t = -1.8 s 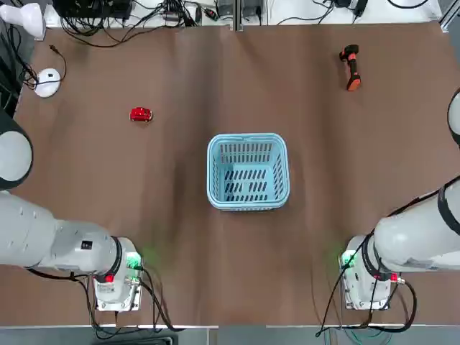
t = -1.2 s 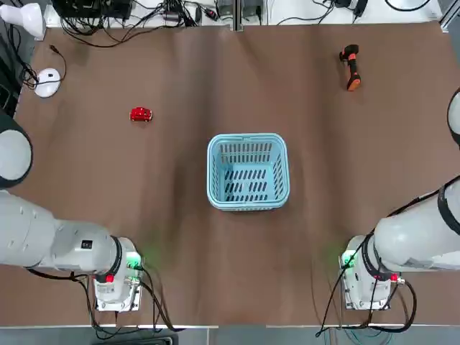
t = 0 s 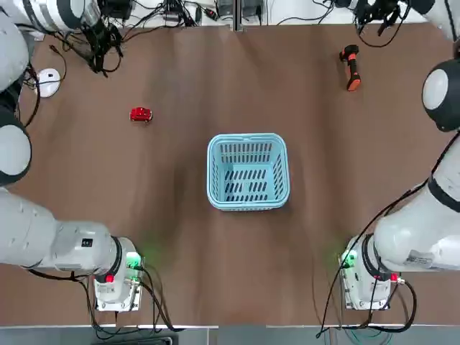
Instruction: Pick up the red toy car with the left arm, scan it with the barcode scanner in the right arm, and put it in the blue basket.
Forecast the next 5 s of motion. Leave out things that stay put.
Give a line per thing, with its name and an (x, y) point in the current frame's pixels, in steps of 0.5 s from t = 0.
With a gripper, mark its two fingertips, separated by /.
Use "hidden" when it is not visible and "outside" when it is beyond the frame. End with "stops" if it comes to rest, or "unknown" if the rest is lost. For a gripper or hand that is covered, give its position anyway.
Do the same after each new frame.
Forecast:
red toy car: (141, 115) (141, 115) (141, 115) (141, 115) (141, 115) (142, 114) (144, 113) (148, 100) (161, 78) (179, 72) (196, 71)
black and orange barcode scanner: (351, 67) (351, 67) (351, 67) (351, 67) (351, 67) (352, 67) (352, 67) (351, 68) (334, 69) (316, 68) (298, 66)
left gripper: (106, 76)/(121, 56) (114, 92)/(126, 72) (121, 109)/(130, 88) (128, 120)/(135, 100) (133, 124)/(138, 104) (136, 124)/(140, 106) (139, 121)/(143, 106) (143, 106)/(147, 93) (157, 83)/(161, 71) (174, 77)/(177, 65) (191, 76)/(194, 64)
right gripper: (359, 34)/(379, 35) (353, 43)/(372, 45) (348, 53)/(365, 54) (344, 60)/(360, 61) (346, 62)/(359, 63) (347, 63)/(357, 64) (348, 63)/(357, 64) (347, 65)/(355, 66) (329, 65)/(338, 65) (311, 64)/(321, 64) (295, 62)/(305, 63)

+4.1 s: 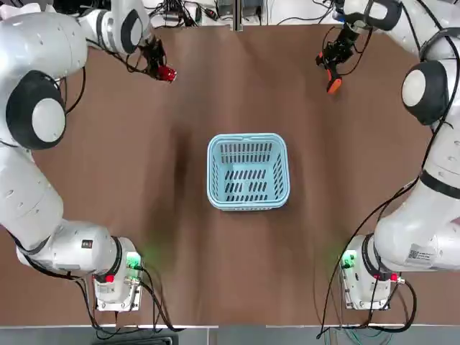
red toy car: (165, 73) (182, 72) (200, 71) (217, 70) (221, 70) (225, 70) (227, 70) (227, 69) (227, 68) (230, 83) (234, 117)
black and orange barcode scanner: (330, 69) (312, 68) (295, 66) (277, 65) (274, 65) (270, 66) (270, 67) (272, 68) (274, 69) (284, 60) (323, 52)
left gripper: (160, 78)/(164, 66) (177, 77)/(180, 65) (194, 76)/(197, 64) (211, 75)/(213, 63) (216, 75)/(217, 64) (220, 76)/(221, 64) (221, 76)/(223, 64) (221, 75)/(223, 63) (221, 74)/(223, 63) (224, 88)/(226, 77) (229, 121)/(231, 110)
right gripper: (325, 65)/(334, 65) (308, 63)/(318, 63) (291, 62)/(302, 62) (275, 60)/(285, 61) (272, 61)/(282, 62) (269, 62)/(279, 62) (268, 62)/(279, 63) (270, 63)/(281, 65) (272, 64)/(283, 66) (281, 55)/(292, 56) (320, 45)/(330, 45)

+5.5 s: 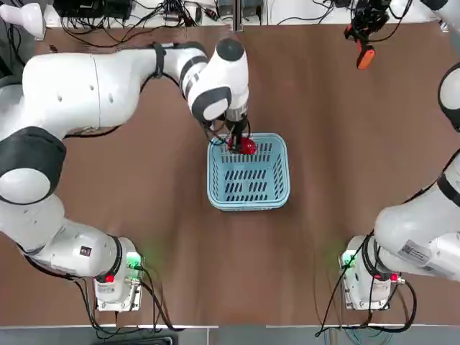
red toy car: (242, 146) (243, 155) (242, 165) (242, 176) (243, 179) (245, 178) (246, 178) (241, 194) (237, 195) (238, 189) (239, 188)
black and orange barcode scanner: (361, 45) (357, 56) (350, 75) (354, 80) (351, 86) stops
light blue plastic basket: (248, 172) (248, 172) (248, 172) (248, 172) (248, 172) (248, 172) (248, 172) (248, 172) (248, 170) (249, 163) (249, 160)
left gripper: (235, 152)/(239, 140) (237, 161)/(240, 149) (236, 171)/(239, 159) (236, 181)/(241, 170) (237, 184)/(242, 172) (238, 183)/(244, 172) (240, 182)/(245, 171) (238, 189)/(246, 169) (239, 187)/(247, 165) (237, 172)/(244, 152) (229, 145)/(237, 128)
right gripper: (355, 40)/(365, 40) (351, 50)/(361, 51) (344, 70)/(354, 70) (349, 74)/(357, 75) (346, 79)/(354, 80) (345, 79)/(354, 80) (344, 80)/(353, 80) (343, 80)/(355, 80) (341, 76)/(358, 78) (348, 47)/(369, 47) (349, 24)/(370, 25)

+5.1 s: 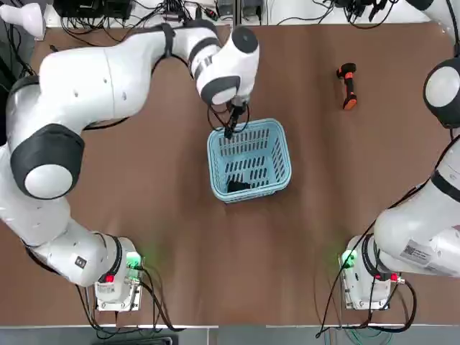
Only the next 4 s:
left gripper: (227, 139)/(235, 122) (191, 97)/(203, 79) (155, 55)/(171, 36) (112, 25)/(134, 9) (79, 21)/(102, 6) (73, 20)/(94, 6) outside outside outside
right gripper: (349, 20)/(370, 21) outside outside outside outside outside outside outside (394, 3)/(415, 6)

